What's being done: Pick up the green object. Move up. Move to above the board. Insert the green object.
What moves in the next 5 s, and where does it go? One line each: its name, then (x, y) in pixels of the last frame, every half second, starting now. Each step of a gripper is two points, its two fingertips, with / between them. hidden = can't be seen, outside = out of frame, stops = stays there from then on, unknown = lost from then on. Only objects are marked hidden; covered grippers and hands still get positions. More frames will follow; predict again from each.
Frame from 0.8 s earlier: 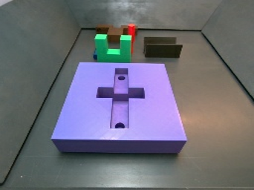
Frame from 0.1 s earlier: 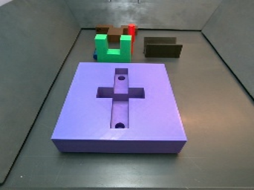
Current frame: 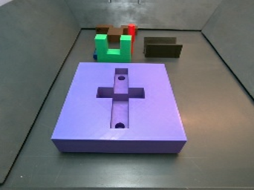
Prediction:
green U-shaped block: (113, 49) (113, 49) (113, 49) (113, 49) (113, 49) (113, 49) (115, 49) (115, 48) (112, 49) (109, 46) (108, 30)
gripper: (138, 2)/(110, 1) (142, 9)/(111, 7) (144, 27)/(113, 25) (145, 43)/(117, 41) (142, 47)/(114, 45) (141, 49)/(113, 47) (132, 51)/(120, 50) (133, 50)/(121, 49) (131, 52)/(118, 51) (129, 51)/(116, 50) (130, 26)/(116, 25)

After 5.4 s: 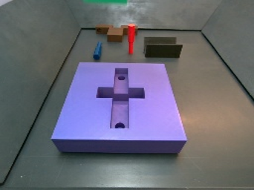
green U-shaped block: (105, 0) hidden hidden hidden hidden hidden (136, 24) (132, 39) (128, 58) (124, 74) (121, 77)
gripper: outside outside outside outside outside outside (170, 11)/(147, 13) (146, 50)/(126, 50) (157, 59)/(137, 60) (153, 70)/(133, 71) (151, 70)/(132, 71)

